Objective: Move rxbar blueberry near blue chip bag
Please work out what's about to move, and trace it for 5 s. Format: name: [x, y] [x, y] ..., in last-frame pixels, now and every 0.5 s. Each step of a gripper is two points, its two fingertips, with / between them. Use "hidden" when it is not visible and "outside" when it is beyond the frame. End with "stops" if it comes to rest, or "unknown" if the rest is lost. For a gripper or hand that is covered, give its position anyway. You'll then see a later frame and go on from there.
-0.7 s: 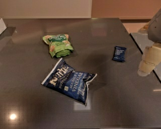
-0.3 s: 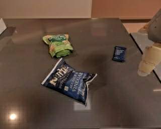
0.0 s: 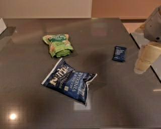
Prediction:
dark blue snack bar: [119, 54] [119, 54] [119, 54] [119, 54] [119, 54] [119, 54] [120, 54] [120, 52] [116, 51] [108, 49] [94, 45]
robot gripper: [138, 72]/[136, 31] [129, 66]/[131, 32] [122, 62]/[129, 35] [115, 59]/[128, 39] [110, 59]/[127, 44] [111, 59]/[128, 48] [113, 58]/[128, 52] [116, 57]/[125, 52] [114, 55]/[121, 51] [107, 52]/[112, 49] [94, 49]/[99, 46]

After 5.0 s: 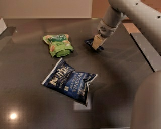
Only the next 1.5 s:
dark blue snack bar: [94, 45] [88, 47] [83, 49] [79, 50]
robot gripper: [94, 49]/[99, 46] [89, 50]/[93, 47] [84, 52]/[88, 49] [80, 53]/[84, 50]

